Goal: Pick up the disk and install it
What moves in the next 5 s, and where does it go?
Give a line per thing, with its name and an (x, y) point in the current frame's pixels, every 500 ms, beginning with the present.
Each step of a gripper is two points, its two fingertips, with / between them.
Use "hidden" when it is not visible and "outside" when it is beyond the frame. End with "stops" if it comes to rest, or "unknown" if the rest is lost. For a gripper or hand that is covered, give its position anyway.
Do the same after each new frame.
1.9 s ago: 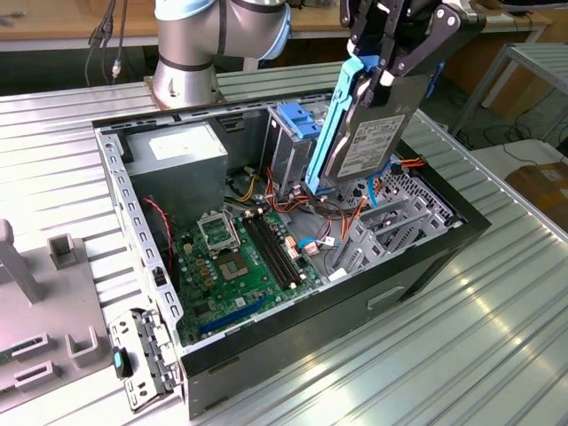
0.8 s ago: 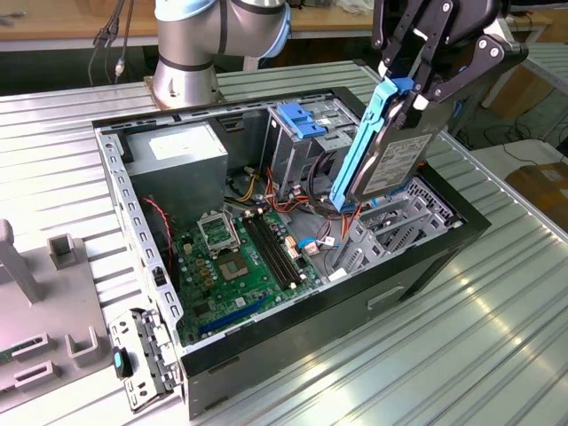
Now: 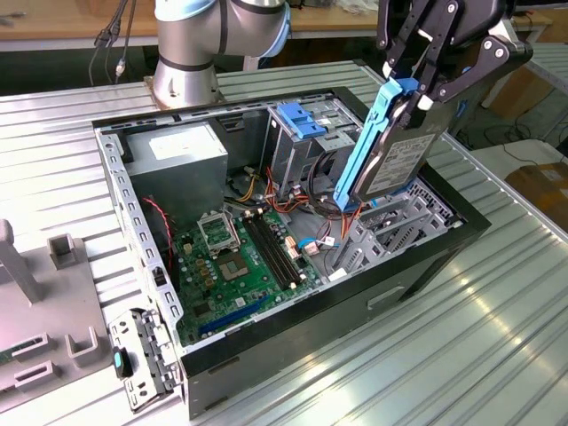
hard disk in blue caddy: (406, 142) (407, 142) (409, 142) (413, 145) (419, 150) (424, 155) (429, 161) (429, 166) (428, 168) (426, 170) (424, 172)
gripper: (391, 105)/(409, 122) (391, 105)/(409, 122) (394, 105)/(411, 122) (409, 111)/(426, 128) (421, 115)/(438, 131) (422, 123)/(439, 139) (423, 128)/(441, 144) (422, 134)/(439, 150) (421, 138)/(438, 154) (420, 140)/(437, 156) (418, 142)/(435, 158)

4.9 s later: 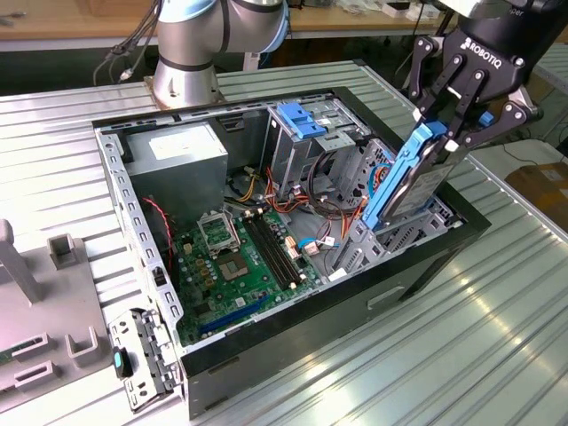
hard disk in blue caddy: (424, 172) (424, 172) (423, 171) (423, 171) (423, 171) (423, 172) (422, 173) (421, 175) (419, 178) (417, 181) (389, 218)

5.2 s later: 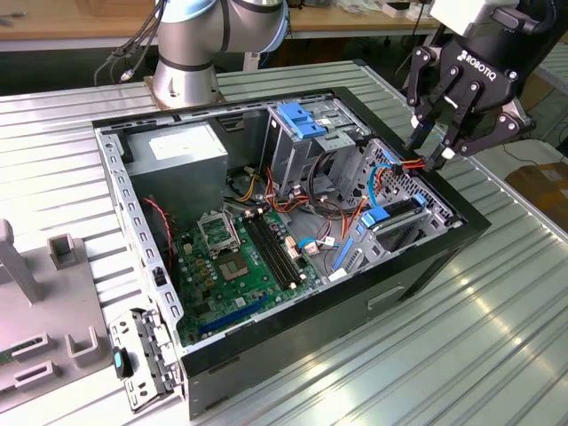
gripper: (416, 146)/(433, 164) (420, 159)/(424, 163) (425, 166)/(425, 167) (422, 171)/(422, 172) (421, 172)/(422, 172) (421, 172)/(421, 173) (421, 172)/(421, 173) (411, 189)/(411, 189) (406, 196)/(406, 197) (400, 205)/(401, 205) (397, 210)/(397, 210)

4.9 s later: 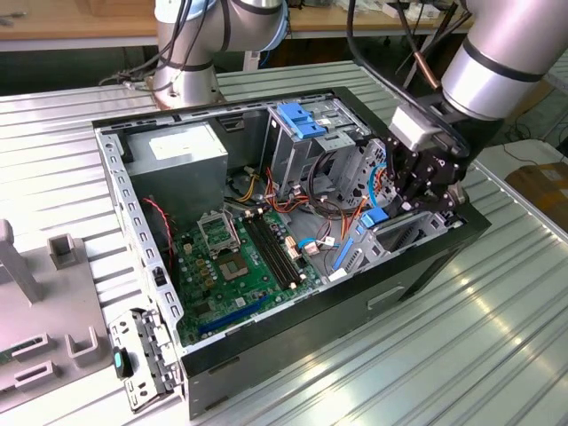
gripper: (398, 209)/(398, 209) (400, 206)/(400, 206) (406, 196)/(407, 196) (411, 189)/(412, 189) (412, 188)/(412, 188) (412, 188)/(412, 188) (412, 188)/(412, 188) (412, 188)/(412, 188) (412, 188)/(412, 188) (414, 187)/(414, 188) (426, 181)/(426, 181)

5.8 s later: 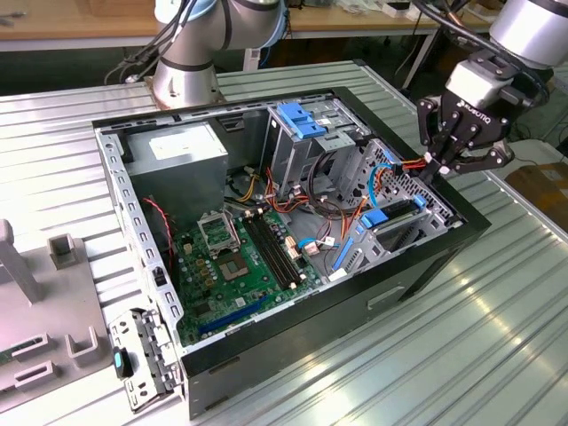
gripper: (430, 175)/(430, 175) (423, 167)/(439, 179) (422, 168)/(438, 179) (422, 168)/(439, 177) (426, 162)/(443, 170) (426, 158)/(443, 166) (425, 159)/(442, 166) (420, 156)/(437, 162) stops

